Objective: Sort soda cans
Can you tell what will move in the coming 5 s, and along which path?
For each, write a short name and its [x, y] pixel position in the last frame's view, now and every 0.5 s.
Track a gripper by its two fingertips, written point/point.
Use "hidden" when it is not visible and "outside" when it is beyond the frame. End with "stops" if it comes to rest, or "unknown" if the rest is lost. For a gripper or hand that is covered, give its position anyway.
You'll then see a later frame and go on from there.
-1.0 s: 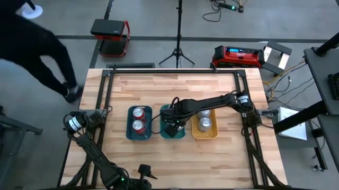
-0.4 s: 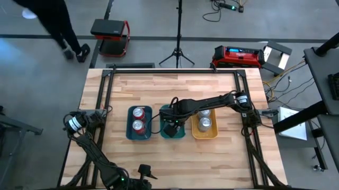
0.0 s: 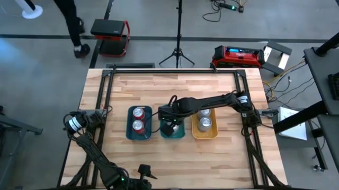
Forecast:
left gripper: [157, 179]/[151, 189] [157, 179]/[151, 189] [166, 176]/[160, 189] [173, 146]/[170, 161] [160, 123]/[158, 139] [145, 112]/[142, 128] [136, 107]/[132, 123] [127, 102]/[125, 117] [130, 104]/[127, 119] [132, 102]/[130, 117] [134, 104]/[131, 119]
right gripper: [175, 120]/[172, 133] [175, 119]/[172, 132] [191, 133]/[188, 145] [191, 129]/[190, 138] [189, 120]/[190, 126] [195, 114]/[195, 117] [205, 111]/[206, 113] [214, 110]/[215, 111] [216, 112]/[217, 113] [216, 113]/[217, 114] [215, 114]/[215, 116]

